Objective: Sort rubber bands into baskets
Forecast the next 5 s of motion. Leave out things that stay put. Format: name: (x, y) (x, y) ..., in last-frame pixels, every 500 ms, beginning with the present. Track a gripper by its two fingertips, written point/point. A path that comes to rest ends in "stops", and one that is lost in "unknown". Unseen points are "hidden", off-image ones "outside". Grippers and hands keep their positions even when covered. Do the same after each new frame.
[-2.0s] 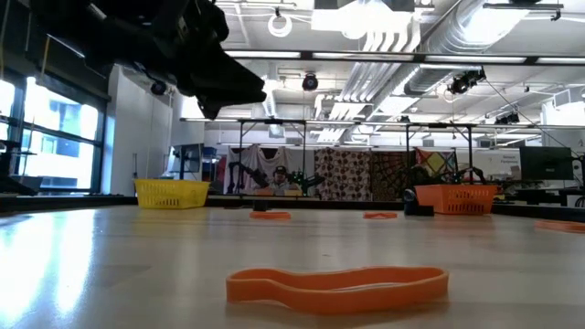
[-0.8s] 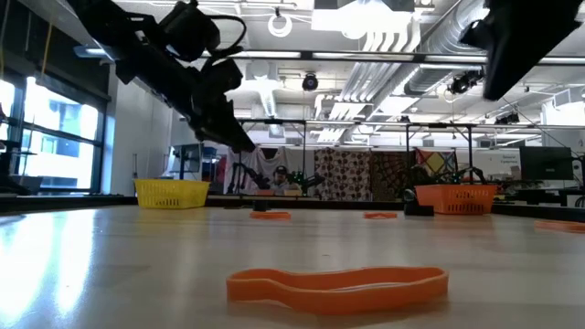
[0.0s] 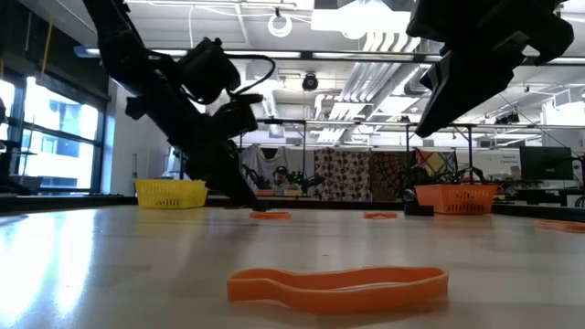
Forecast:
orange rubber band: (271, 216) (271, 216) (282, 203) (295, 188) (310, 170) (338, 151) (397, 126) hidden hidden hidden hidden
robot's left gripper: (258, 204)/(258, 206) (270, 217)/(268, 221) (269, 217)/(269, 217) (288, 185)/(288, 185) (323, 138)/(323, 138) (325, 132)/(325, 132) (328, 135)/(326, 128) (333, 123)/(333, 115) (327, 129)/(327, 122) (326, 130)/(327, 123) (324, 136)/(325, 129)
robot's right gripper: (421, 133)/(421, 133) (417, 130)/(417, 130) (401, 123)/(401, 123) (359, 143)/(356, 139) (337, 151)/(337, 144) (333, 139)/(333, 138) (365, 126)/(365, 126) (574, 76)/(574, 77) outside outside outside

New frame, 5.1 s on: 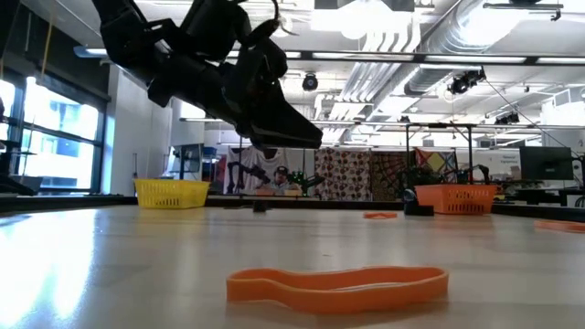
wide black rubber band: (260, 207) (260, 207) (260, 207) (260, 207) (260, 207) (260, 207) (260, 207) (267, 197) (289, 165) (302, 135) (309, 112)
robot's left gripper: (320, 144)/(321, 138) (315, 153)/(314, 148) (313, 146)/(311, 141) (269, 147)/(272, 145) (247, 166)/(251, 163) (247, 190)/(256, 190) (259, 203)/(269, 204) (262, 204)/(265, 204) (297, 168)/(297, 168) (311, 136)/(311, 136) (324, 100)/(324, 100)
robot's right gripper: outside outside outside (519, 57)/(518, 58) (381, 136)/(381, 136) (351, 123)/(351, 123) (349, 120)/(349, 120) (350, 120)/(350, 120) (347, 133)/(347, 133) (330, 135)/(330, 135) (324, 99)/(325, 99)

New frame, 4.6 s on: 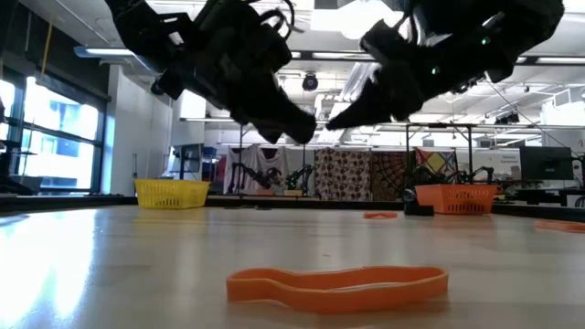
wide black rubber band: (304, 130) (310, 107) (315, 89) (318, 80) (321, 85) (329, 88) (343, 95) (367, 119) (402, 143) (436, 167) hidden
robot's left gripper: (314, 127)/(314, 127) (325, 99)/(325, 99) (328, 80)/(328, 80) (333, 68)/(333, 67) (337, 82)/(333, 65) (333, 97)/(327, 75) (331, 93)/(325, 72) (330, 84)/(327, 69) (330, 83)/(328, 69) (321, 95)/(321, 87) (310, 99)/(311, 95)
robot's right gripper: (328, 128)/(329, 128) (323, 96)/(324, 96) (319, 80)/(319, 80) (317, 74)/(317, 73) (319, 78)/(319, 78) (325, 87)/(325, 87) (341, 97)/(341, 97) (366, 122)/(366, 122) (421, 131)/(421, 131) (456, 162)/(456, 162) (457, 177)/(457, 177)

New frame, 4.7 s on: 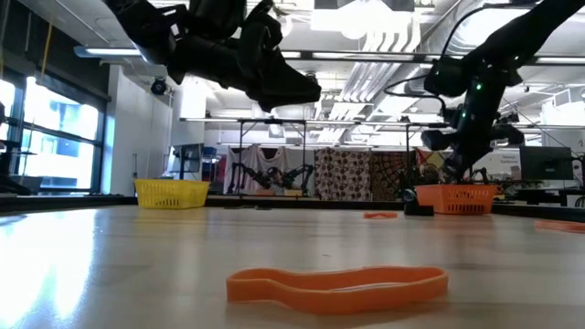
orange rubber band: (380, 216) (380, 216) (380, 216) (380, 216) (380, 216) (380, 216) (380, 216) (380, 216) (376, 215) (407, 164) (526, 80)
robot's left gripper: (319, 97)/(320, 91) (308, 100)/(309, 96) (308, 100)/(308, 96) (307, 106)/(307, 102) (308, 102)/(307, 99) (311, 89)/(311, 89) (312, 83)/(312, 83) (312, 84)/(312, 84) (310, 89)/(310, 89) stops
robot's right gripper: (460, 171)/(460, 171) (456, 176)/(456, 176) (458, 186)/(460, 186) (454, 177)/(467, 173) (449, 139)/(453, 140) (423, 150)/(434, 155) (377, 189)/(391, 190) (386, 216)/(400, 215) (385, 213)/(387, 213) (404, 159)/(404, 159) (489, 91)/(489, 91)

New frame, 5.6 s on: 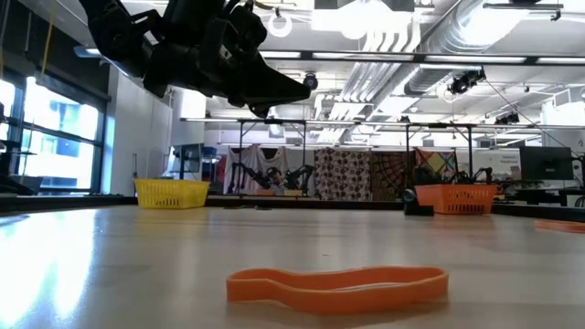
robot's left gripper: (309, 93)/(309, 93) (309, 93)/(309, 93) (310, 92)/(310, 92) (310, 91)/(310, 91) (311, 77)/(311, 77) (310, 78)/(310, 78) (295, 87)/(295, 87) (285, 95)/(285, 95) stops
robot's right gripper: outside outside outside outside outside outside outside (574, 152)/(574, 152) outside outside outside

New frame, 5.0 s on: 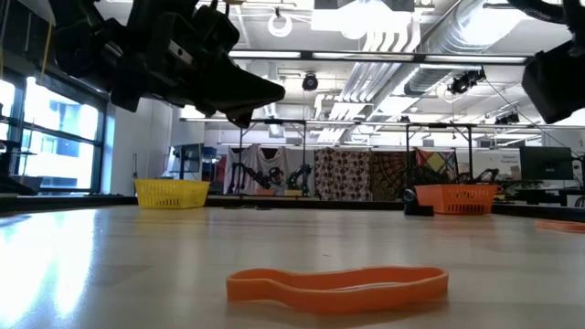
thin black rubber band: hidden (530, 205) (463, 198) (390, 174) (339, 156) (323, 139) (315, 228) (315, 228) (315, 228) (315, 214) (292, 179)
robot's left gripper: (283, 93)/(283, 93) (288, 75)/(286, 74) (315, 61)/(309, 52) (319, 75)/(317, 65) (317, 82)/(316, 72) (316, 84)/(315, 76) (310, 93)/(310, 93) (264, 169)/(256, 168) (261, 225)/(253, 227) (255, 221)/(255, 221) (268, 116)/(268, 116)
robot's right gripper: outside (527, 158)/(527, 158) (409, 138)/(409, 138) (366, 106)/(366, 106) (342, 80)/(342, 80) (327, 62)/(327, 62) (327, 69)/(327, 69) (353, 118)/(358, 117) (354, 118)/(359, 117) (357, 120)/(361, 119) (363, 123)/(368, 120)

